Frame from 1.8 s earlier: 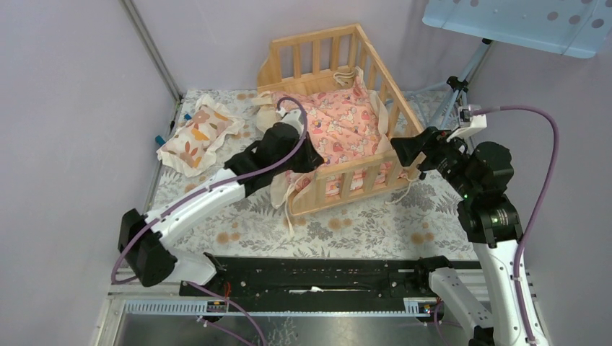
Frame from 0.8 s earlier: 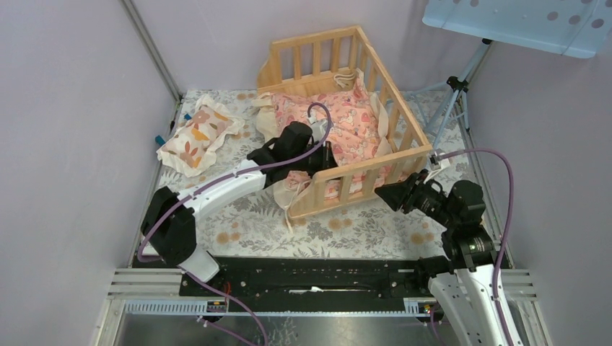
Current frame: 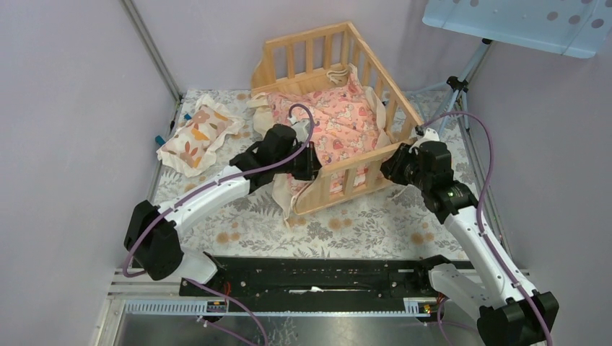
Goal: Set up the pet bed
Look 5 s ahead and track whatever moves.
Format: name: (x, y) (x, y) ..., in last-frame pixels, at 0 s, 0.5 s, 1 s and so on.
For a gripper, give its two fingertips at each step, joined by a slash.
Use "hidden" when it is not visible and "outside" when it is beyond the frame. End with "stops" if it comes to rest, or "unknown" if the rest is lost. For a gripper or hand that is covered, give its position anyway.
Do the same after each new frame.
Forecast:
robot's left gripper: (327, 175)/(327, 175) (323, 163)/(324, 163) (319, 134)/(319, 134) (328, 145)/(329, 145) (339, 173)/(340, 172) (337, 182)/(337, 182) (340, 181)/(340, 181) (344, 182)/(345, 182) stops
robot's right gripper: (380, 165)/(385, 166) (380, 166)/(387, 167) (384, 161)/(391, 161) (383, 163)/(391, 162) (374, 178)/(380, 176) (336, 206)/(341, 203) (340, 192)/(344, 193) (339, 193)/(342, 194) (339, 189)/(342, 192) stops

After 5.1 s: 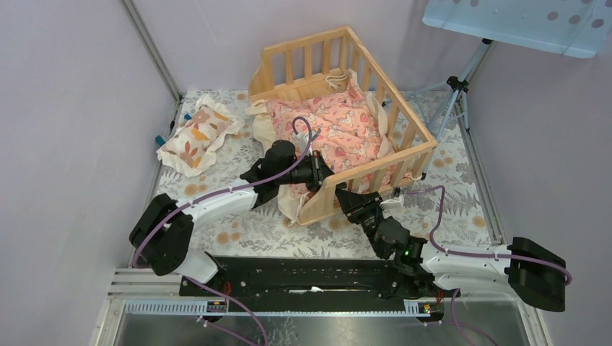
robot's left gripper: (347, 186)/(347, 186) (348, 187)/(350, 187) (347, 191)/(352, 188) (346, 190)/(351, 188) (342, 191)/(347, 190) (334, 187)/(339, 187) (289, 179)/(296, 178) (274, 187)/(281, 186) (262, 200)/(269, 199) (267, 206)/(273, 205) (269, 203)/(274, 202)
robot's right gripper: (337, 188)/(339, 190) (340, 189)/(340, 189) (351, 199)/(351, 199) (358, 212)/(358, 212) (364, 214)/(364, 214) (366, 211)/(372, 212) (364, 193)/(371, 194) (368, 182)/(376, 182) (369, 199)/(380, 198) (327, 234)/(340, 224) (326, 217)/(340, 208)

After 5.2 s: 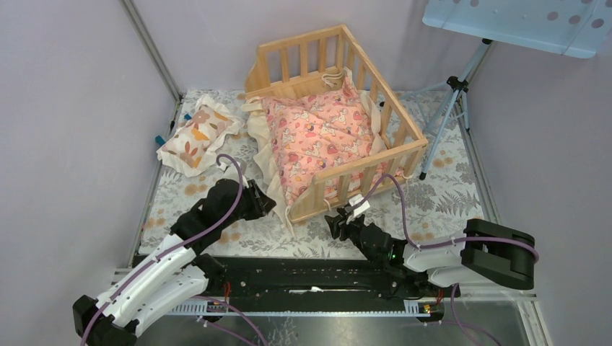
robot's left gripper: (269, 203)/(274, 202) (270, 203)/(275, 202) (269, 202)/(275, 201) (269, 203)/(272, 202) (273, 225)/(281, 223) (286, 236)/(296, 238) (287, 226)/(297, 227) (296, 228)/(297, 228) (299, 230)/(300, 231) (294, 229)/(294, 229) (294, 225)/(295, 225)
robot's right gripper: (326, 214)/(337, 207) (332, 210)/(332, 210) (345, 219)/(345, 219) (344, 228)/(344, 228) (338, 229)/(338, 229) (337, 229)/(337, 229) (335, 229)/(335, 229) (336, 229)/(336, 229) (336, 235)/(336, 235) (340, 237)/(340, 237) (333, 246)/(333, 246)

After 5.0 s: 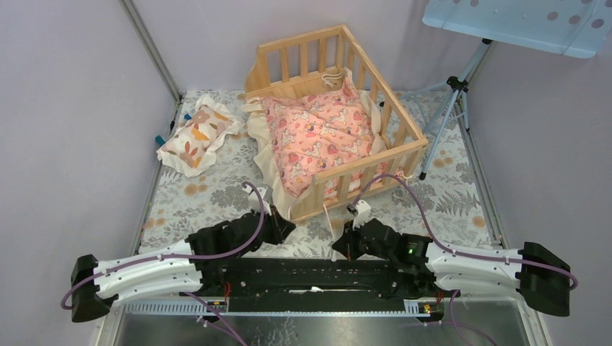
robot's left gripper: (294, 225)/(294, 225) (307, 221)/(308, 221) (322, 204)/(323, 204) (333, 204)/(333, 204) (332, 215)/(332, 215) (324, 220)/(325, 220) stops
robot's right gripper: (333, 246)/(333, 246) (330, 242)/(330, 242) (326, 241)/(326, 241) (323, 238)/(323, 238) (327, 239)/(327, 239) (326, 242)/(326, 242) (325, 239)/(325, 239) (334, 224)/(334, 224) (337, 216)/(337, 216) stops

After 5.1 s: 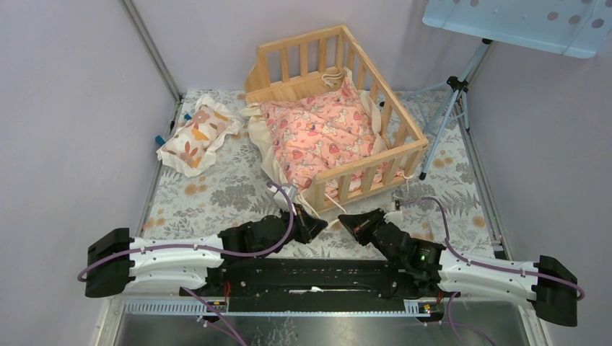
robot's left gripper: (326, 222)/(327, 222) (329, 213)/(329, 213) (336, 204)/(337, 204) (339, 202)/(340, 202) (335, 213)/(338, 214) (326, 219)/(334, 221) (323, 225)/(332, 229) (325, 231)/(335, 237) (331, 242)/(332, 242) (325, 235)/(326, 236) (322, 235)/(322, 235)
robot's right gripper: (340, 216)/(340, 216) (338, 227)/(338, 227) (321, 237)/(321, 237) (326, 238)/(326, 238) (330, 235)/(330, 235) (331, 233)/(331, 233) (331, 232)/(331, 232) (334, 230)/(334, 230) (334, 229)/(334, 229) (341, 231)/(344, 232) (328, 239)/(335, 221)

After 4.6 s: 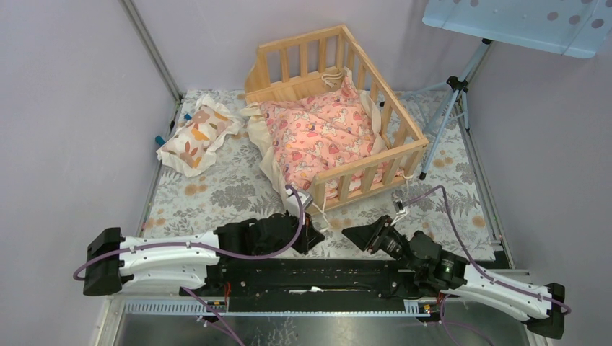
robot's left gripper: (323, 236)/(324, 237) (322, 235)/(322, 235) (320, 240)/(320, 240) (320, 241)/(320, 241) (310, 232)/(318, 239) (296, 210)/(313, 215) (306, 206)/(323, 207) (314, 204)/(328, 204) (319, 207)/(322, 207) (319, 207)/(319, 207) (317, 208)/(317, 208)
robot's right gripper: (342, 230)/(346, 229) (326, 241)/(331, 221) (324, 238)/(324, 221) (319, 234)/(318, 225) (319, 235)/(319, 235) (315, 239)/(315, 239) (314, 239)/(314, 239) (315, 240)/(315, 240) (316, 240)/(316, 240) (317, 223)/(317, 223) (321, 206)/(321, 206)

